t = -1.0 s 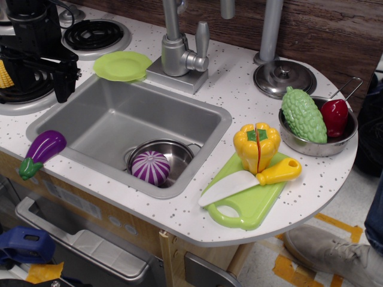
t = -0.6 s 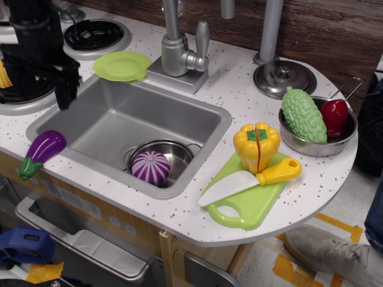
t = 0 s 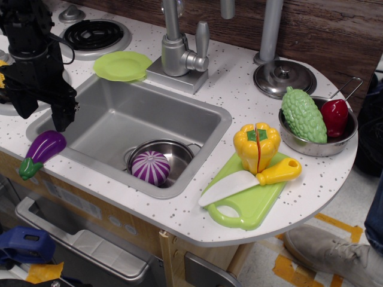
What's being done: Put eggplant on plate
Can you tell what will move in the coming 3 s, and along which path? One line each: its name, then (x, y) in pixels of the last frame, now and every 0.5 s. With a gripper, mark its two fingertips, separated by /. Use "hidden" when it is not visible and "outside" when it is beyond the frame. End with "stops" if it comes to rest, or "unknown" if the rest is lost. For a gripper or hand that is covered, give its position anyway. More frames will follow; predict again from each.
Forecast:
purple toy eggplant: (42, 152) (42, 153) (37, 153) (37, 146) (35, 118) (62, 83) (92, 59)
black robot gripper: (26, 118)/(60, 131) (18, 127)/(52, 142) (20, 138)/(51, 151) (27, 137)/(52, 147) (26, 110)/(50, 122) (53, 75)/(77, 86) (84, 52)/(106, 63)

